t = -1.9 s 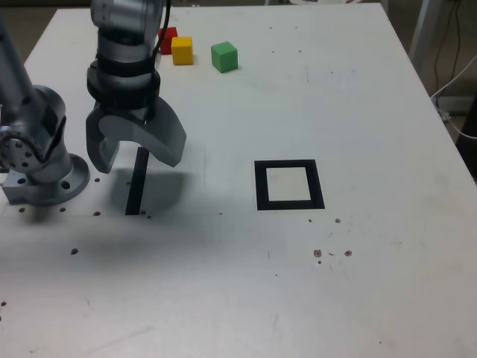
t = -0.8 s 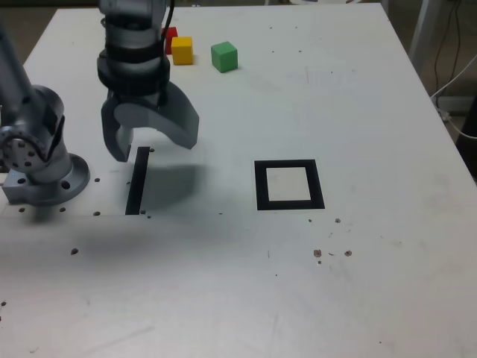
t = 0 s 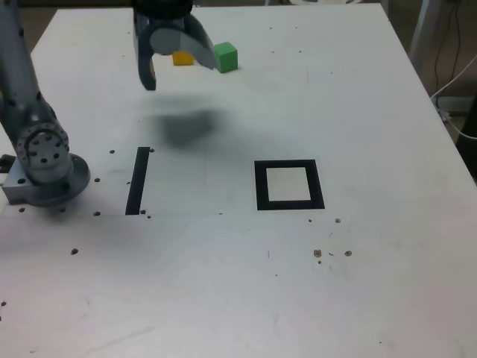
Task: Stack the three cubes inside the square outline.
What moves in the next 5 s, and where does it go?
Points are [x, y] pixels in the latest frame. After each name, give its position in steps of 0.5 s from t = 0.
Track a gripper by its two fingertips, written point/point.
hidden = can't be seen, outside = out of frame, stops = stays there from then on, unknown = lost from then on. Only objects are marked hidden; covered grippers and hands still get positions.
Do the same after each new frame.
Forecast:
red cube: hidden hidden [168, 41] [168, 41] [168, 41] [167, 42] [171, 35] [184, 16] [208, 50] [234, 98] [259, 139]
gripper: [209, 82]/[153, 81] [194, 55]/[143, 53] [186, 33]/[139, 31] [185, 39]/[142, 37] [172, 46]/[151, 44] [169, 47]/[155, 46] [169, 47]/[155, 45] [188, 18]/[173, 16] [216, 31]/[198, 28] [245, 98]/[225, 95] [269, 147]/[248, 144]

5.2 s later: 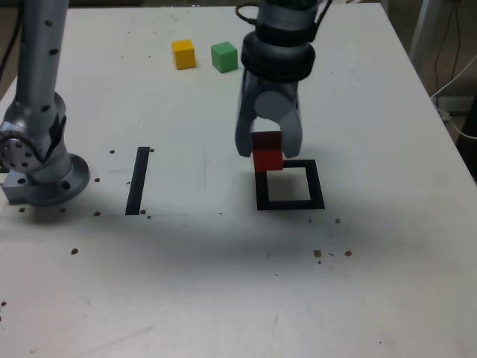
red cube: [267, 151] [280, 170] stops
gripper: [277, 154]/[257, 150] [289, 172]/[269, 169] [311, 178]/[266, 171] [326, 179]/[266, 170] [288, 120]/[227, 113] [243, 64]/[187, 59] [197, 34]/[148, 30] [200, 45]/[155, 38] [197, 57]/[166, 50] [179, 59]/[168, 56] [181, 59]/[170, 56]

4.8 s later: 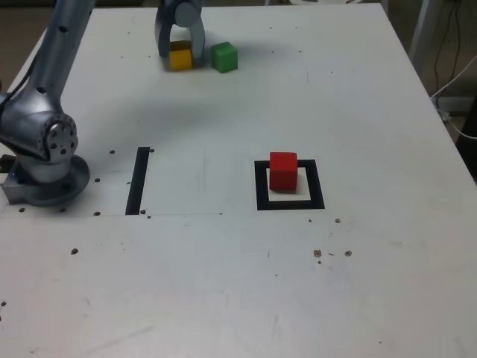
yellow cube: [180, 55] [192, 38] [225, 52] [253, 87] [272, 122] [282, 141] [284, 146] [285, 151] stops
gripper: [179, 60]/[168, 57] [192, 44]/[181, 41] [230, 48]/[217, 45] [258, 93]/[242, 88] [281, 133]/[265, 128] [285, 144]/[269, 139] [310, 158]/[271, 144] [324, 167]/[264, 143] [318, 97]/[256, 82] [264, 50]/[210, 43] [239, 46]/[192, 41]

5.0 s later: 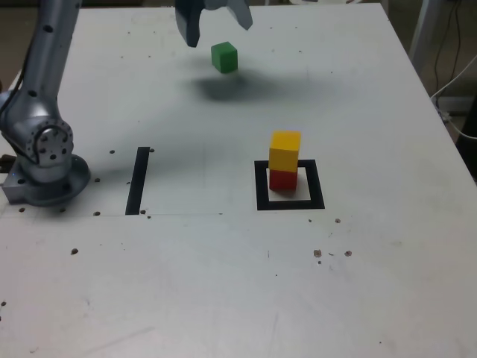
green cube: [224, 57] [224, 57] [226, 58] [234, 55] [241, 52] [249, 49] [271, 81] [279, 102] [283, 120] [284, 125] [284, 127]
gripper: [239, 46]/[192, 41] [249, 59]/[207, 55] [224, 71]/[211, 70] [222, 70]/[212, 69] [224, 70]/[214, 69] [249, 64]/[237, 62] [274, 97]/[260, 94] [281, 123]/[266, 119] [284, 140]/[269, 135] [332, 154]/[266, 132] [331, 120]/[261, 103]

